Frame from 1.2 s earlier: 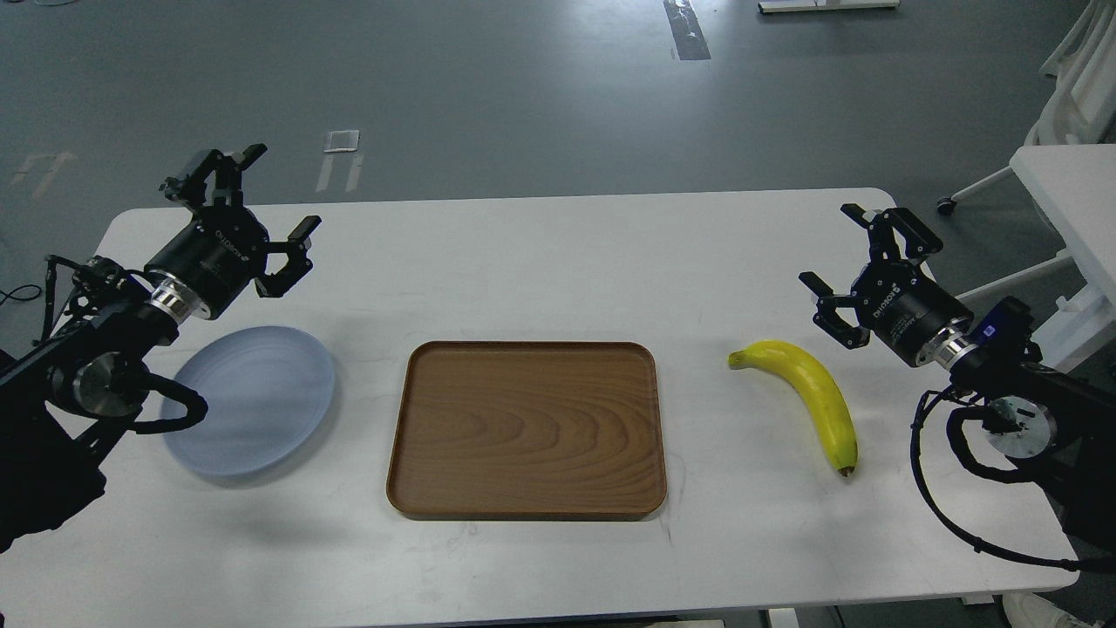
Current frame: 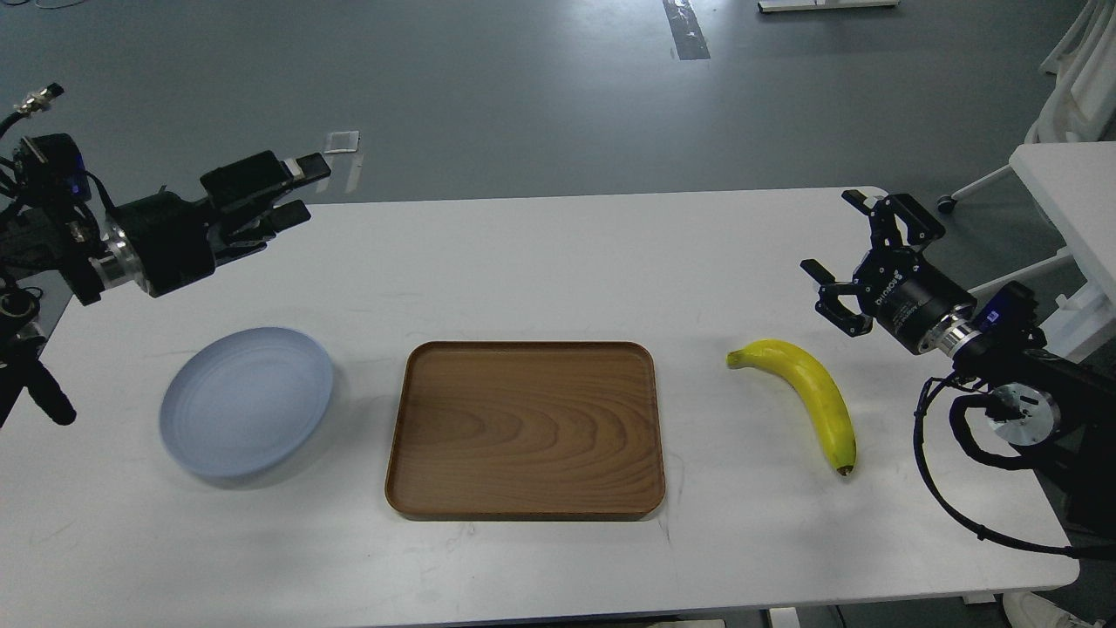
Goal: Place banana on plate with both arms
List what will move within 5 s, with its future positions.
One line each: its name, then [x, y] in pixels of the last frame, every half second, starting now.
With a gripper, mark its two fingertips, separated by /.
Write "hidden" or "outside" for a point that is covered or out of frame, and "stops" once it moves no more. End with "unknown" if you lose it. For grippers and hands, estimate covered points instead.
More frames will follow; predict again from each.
light blue plate: [248, 401] [248, 401] [248, 401] [246, 401] [245, 392] [309, 351] [497, 340] [552, 402] [558, 406] [564, 409] [571, 413]
robot's left gripper: [327, 166]/[307, 204] [249, 352]/[192, 345] [216, 376]/[160, 377] [193, 391]/[167, 392] [179, 391]/[179, 391] [226, 297]/[226, 297] [440, 286]/[440, 286] [502, 351]/[502, 351] [510, 351]/[510, 351] [541, 359]/[493, 336] [550, 224]/[505, 247]

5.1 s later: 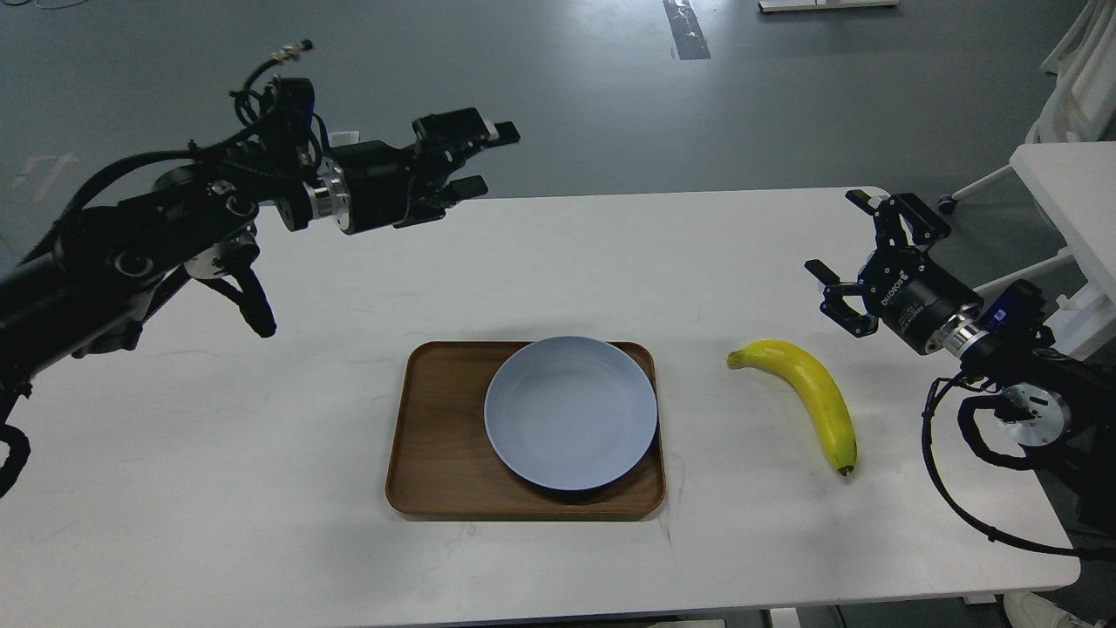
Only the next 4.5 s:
yellow banana: [809, 394] [809, 394] [809, 394] [809, 394] [809, 394] [792, 381] [741, 341] [667, 341] [581, 389] [574, 402]
robot's left gripper: [515, 127]/[489, 180] [324, 107]/[366, 176] [276, 131]/[324, 196] [284, 132]/[330, 197] [286, 133]/[331, 199] [285, 132]/[330, 198] [286, 133]/[331, 199] [279, 129]/[325, 195] stops
robot's right gripper: [853, 195]/[813, 259] [831, 199]/[797, 265] [778, 201]/[794, 254] [802, 374]/[855, 352] [799, 399]/[850, 371] [786, 407]/[803, 398] [789, 364]/[791, 362] [633, 334]/[637, 333] [566, 392]/[579, 386] [556, 394]/[603, 371]

